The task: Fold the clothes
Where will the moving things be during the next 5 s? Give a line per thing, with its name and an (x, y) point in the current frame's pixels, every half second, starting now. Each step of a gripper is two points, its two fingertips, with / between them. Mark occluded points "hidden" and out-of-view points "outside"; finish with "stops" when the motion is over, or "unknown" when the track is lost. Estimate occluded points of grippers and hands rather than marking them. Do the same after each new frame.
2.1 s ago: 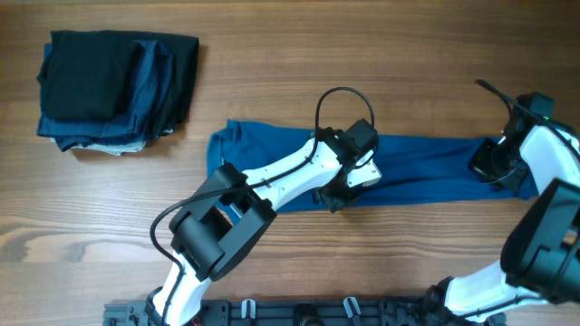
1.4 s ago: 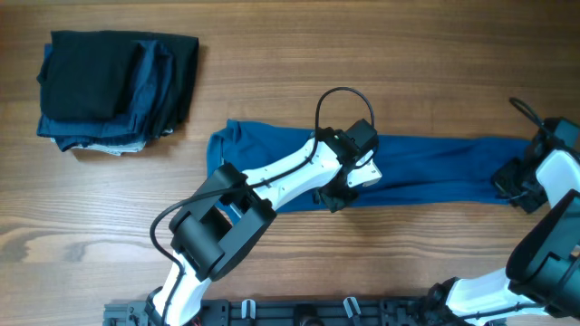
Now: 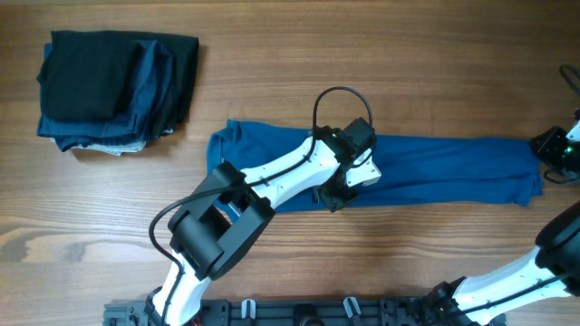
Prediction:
robot's left gripper: (336, 199)/(339, 204) (336, 199)/(339, 204) (336, 200)/(339, 204) (336, 199)/(339, 205) (336, 199)/(340, 207) (358, 148)/(367, 156) (291, 117)/(296, 118) (289, 136)/(290, 136) (270, 109)/(271, 109) (259, 101)/(259, 101) (254, 144)/(254, 144)
robot's right gripper: (534, 142)/(544, 149) (535, 143)/(543, 148) (531, 150)/(533, 151) (542, 130)/(542, 130) (518, 110)/(531, 115) (535, 112)/(542, 117) (507, 153)/(512, 157) (503, 163)/(506, 166) (506, 178)/(507, 179) stops

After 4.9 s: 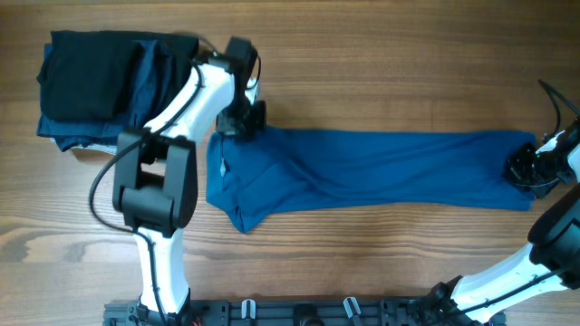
blue shirt: (366, 171) (363, 165) (361, 158) stops
robot's left gripper: (253, 139)/(253, 139) (251, 121)/(251, 121) (240, 118)/(240, 118) (248, 76)/(248, 76) (278, 115)/(278, 115) (276, 112)/(276, 112) (266, 100)/(266, 100) (291, 91)/(291, 91) (319, 131)/(319, 131) (313, 134)/(313, 134) (303, 108)/(315, 109)
robot's right gripper: (505, 176)/(507, 179) (505, 176)/(507, 179) (504, 173)/(508, 178) (485, 116)/(487, 118) (414, 138)/(414, 138) (413, 165)/(413, 165) (412, 142)/(420, 146) (440, 133)/(441, 133) (439, 136)/(439, 136) (446, 133)/(446, 134) (486, 109)/(510, 118)

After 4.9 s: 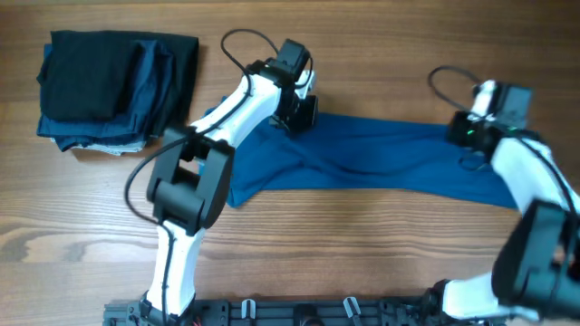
blue shirt: (360, 156) (360, 156) (360, 156) (360, 155) (368, 154) (372, 153) (370, 151) (360, 151) (339, 152) (331, 152) (331, 152)
robot's left gripper: (308, 122)/(311, 123) (261, 92)/(303, 91) (233, 95)/(275, 89) (225, 93)/(268, 86) (183, 100)/(220, 87) (138, 106)/(174, 85) (129, 106)/(166, 84) stops
robot's right gripper: (454, 123)/(471, 129) (534, 141)/(556, 155) (512, 152)/(528, 162) (501, 150)/(504, 151) (519, 149)/(521, 149) (565, 136)/(567, 136) (528, 114)/(529, 115) (416, 110)/(418, 110) (332, 116)/(343, 118) (347, 111)/(376, 116) (365, 143)/(365, 143)

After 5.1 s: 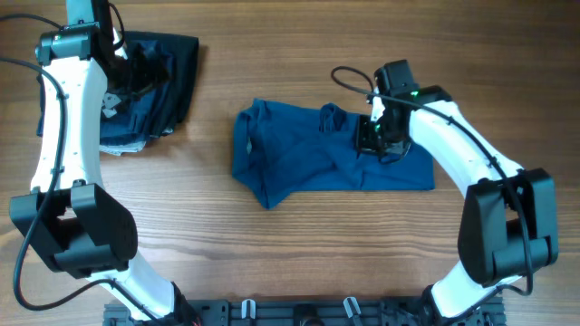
robot's left gripper: (129, 103)/(166, 81) (129, 104)/(167, 81) (210, 106)/(232, 96) (306, 143)/(330, 138) (323, 159)/(339, 154) (319, 150)/(326, 147) (314, 148)/(329, 143) (314, 148)/(330, 143) (313, 151)/(331, 145) stops
robot's right gripper: (358, 148)/(358, 148) (315, 140)/(318, 140) (385, 98)/(402, 102) (437, 92)/(477, 109) stops

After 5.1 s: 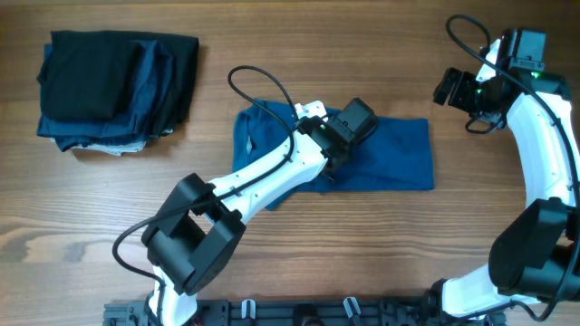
robot's left gripper: (314, 154)/(329, 149) (317, 153)/(329, 149) (322, 150)/(322, 150) (317, 153)/(317, 153) (317, 166)/(317, 166) (307, 178)/(312, 177) (289, 136)/(325, 133) (296, 124)/(328, 126) (299, 131)/(334, 130) (307, 134)/(332, 134) (300, 123)/(331, 123)

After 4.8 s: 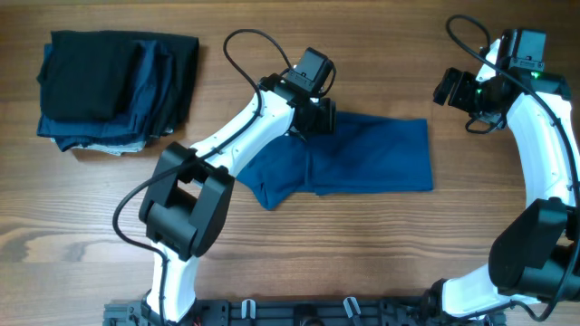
robot's left gripper: (305, 124)/(332, 123) (295, 133)/(326, 132) (306, 127)/(323, 127) (306, 128)/(323, 128) (318, 121)/(319, 121) (309, 115)/(318, 115) (305, 100)/(320, 100) (309, 128)/(310, 128) (308, 104)/(308, 104) (227, 85)/(246, 80) (164, 97)/(208, 78)
robot's right gripper: (437, 92)/(477, 109) (437, 92)/(477, 109) (437, 92)/(477, 109) (437, 92)/(477, 109) (437, 92)/(477, 109) (437, 92)/(477, 109) (437, 92)/(477, 109) (437, 92)/(477, 109) (437, 92)/(477, 108) (434, 95)/(474, 112) (426, 134)/(454, 141)

